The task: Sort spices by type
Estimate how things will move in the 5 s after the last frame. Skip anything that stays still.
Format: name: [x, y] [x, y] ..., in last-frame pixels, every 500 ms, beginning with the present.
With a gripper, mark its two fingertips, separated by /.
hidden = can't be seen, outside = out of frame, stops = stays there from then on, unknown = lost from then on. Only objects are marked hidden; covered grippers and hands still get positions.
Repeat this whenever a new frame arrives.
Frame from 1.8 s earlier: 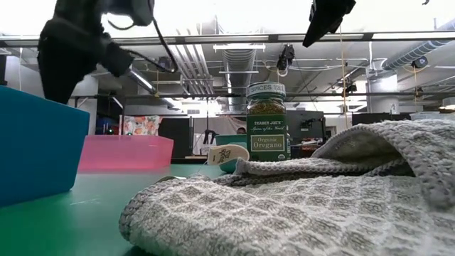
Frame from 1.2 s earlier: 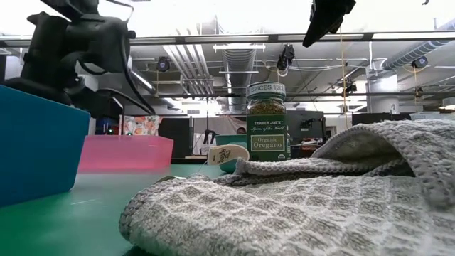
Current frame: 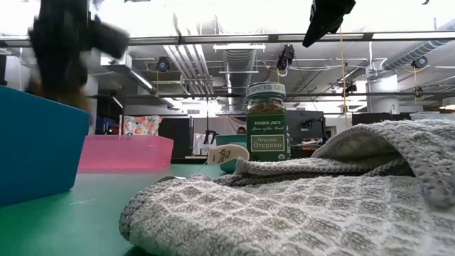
orange-brown spice packet: [60, 101] [144, 47] [130, 105] [135, 117] [135, 130] [134, 140] [134, 143] [130, 142] stops
robot's left gripper: [51, 103]/[51, 103] [143, 36]/[143, 36] [134, 93]/[134, 93] [142, 106]/[142, 106] [139, 118]/[139, 118] [136, 125]/[140, 121] [136, 125]/[140, 120] [133, 116]/[137, 111] [126, 89]/[130, 84] [123, 16]/[125, 11] outside
robot's right gripper: [307, 46]/[307, 46] [294, 40]/[294, 40] [291, 40]/[291, 41] [291, 43]/[291, 43] [289, 42]/[289, 42] [289, 41]/[289, 42] [289, 41]/[289, 42] [289, 41]/[289, 42] [284, 34]/[284, 34] [281, 64]/[282, 64] [268, 105]/[280, 107]

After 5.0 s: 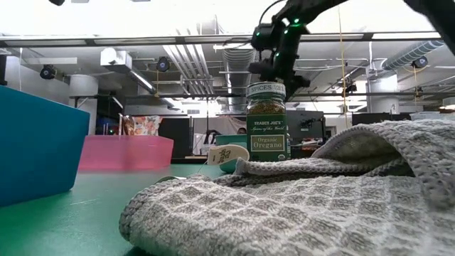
green-labelled spice jar: [281, 144] [281, 144] [281, 144] [281, 144] [281, 144] [284, 143] [302, 103] [344, 99] [357, 119] [350, 133] [353, 141]
robot's left gripper: outside [103, 8]/[106, 2] [104, 10]/[107, 5] [105, 9]/[107, 3] [105, 9]/[107, 3] [104, 11]/[106, 6] [105, 9]/[107, 4] [106, 6]/[108, 1] [107, 6]/[110, 1] [110, 10]/[113, 5] [111, 10]/[113, 5]
robot's right gripper: [268, 105]/[280, 107] [268, 126]/[286, 127] [270, 126]/[286, 126] [270, 124]/[289, 124] [274, 136]/[287, 136] [275, 135]/[286, 135] [291, 89]/[303, 91] [339, 83]/[356, 85] [348, 108]/[367, 108] [340, 120]/[357, 120] [347, 129]/[365, 128]

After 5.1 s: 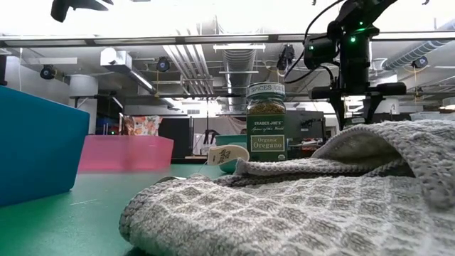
robot's left gripper: [111, 10]/[113, 6] [111, 10]/[113, 6] [111, 12]/[113, 7] [111, 13]/[114, 9] [112, 16]/[115, 11] [113, 16]/[116, 11] [113, 16]/[116, 11] [113, 10]/[115, 4] outside outside outside
robot's right gripper: [346, 129]/[364, 129] [344, 129]/[368, 128] [342, 107]/[365, 106] [370, 83]/[375, 84] [371, 118]/[371, 118] [359, 126]/[359, 126] [350, 128]/[350, 128] [321, 82]/[321, 82] [316, 52]/[316, 52] [307, 30]/[307, 36] outside/[281, 9]

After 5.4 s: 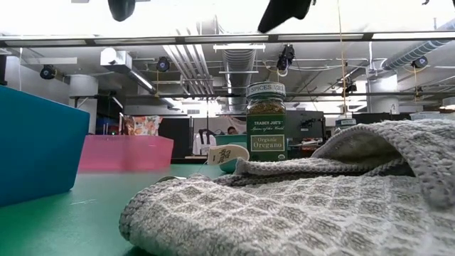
green-labelled oregano jar: [267, 128] [267, 128] [267, 128] [276, 118] [326, 56] [351, 71] [354, 95] [357, 118] [357, 131] [359, 133] [365, 139]
robot's right gripper: outside/[264, 31] [266, 62]/[265, 81] [272, 105]/[270, 114] [279, 95]/[277, 105] [334, 36]/[324, 46] [364, 58]/[353, 63] [381, 92]/[368, 95] [372, 110]/[360, 111] [364, 116]/[354, 118] [364, 118]/[355, 120] [372, 125]/[361, 128]

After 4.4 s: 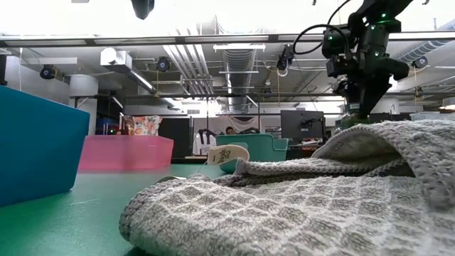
green-labelled oregano jar: [357, 131] [363, 138] stops
robot's right gripper: [362, 116]/[353, 119] [373, 125]/[363, 128] [371, 127]/[360, 130] [371, 126]/[357, 129] [363, 112]/[355, 115] [352, 74]/[353, 82] [341, 71]/[346, 74] [343, 107]/[343, 107] [357, 112]/[357, 112] [355, 73]/[355, 73] [421, 2]/[421, 3]

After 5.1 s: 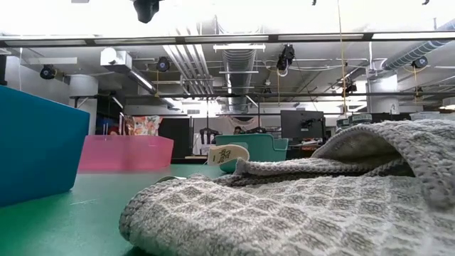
spice packet with green and white band: hidden hidden hidden hidden hidden [398, 23] [332, 16] [267, 8] [215, 1] hidden hidden
robot's right gripper: outside outside outside outside outside [362, 1]/[371, 25] outside/[238, 5] outside outside outside outside

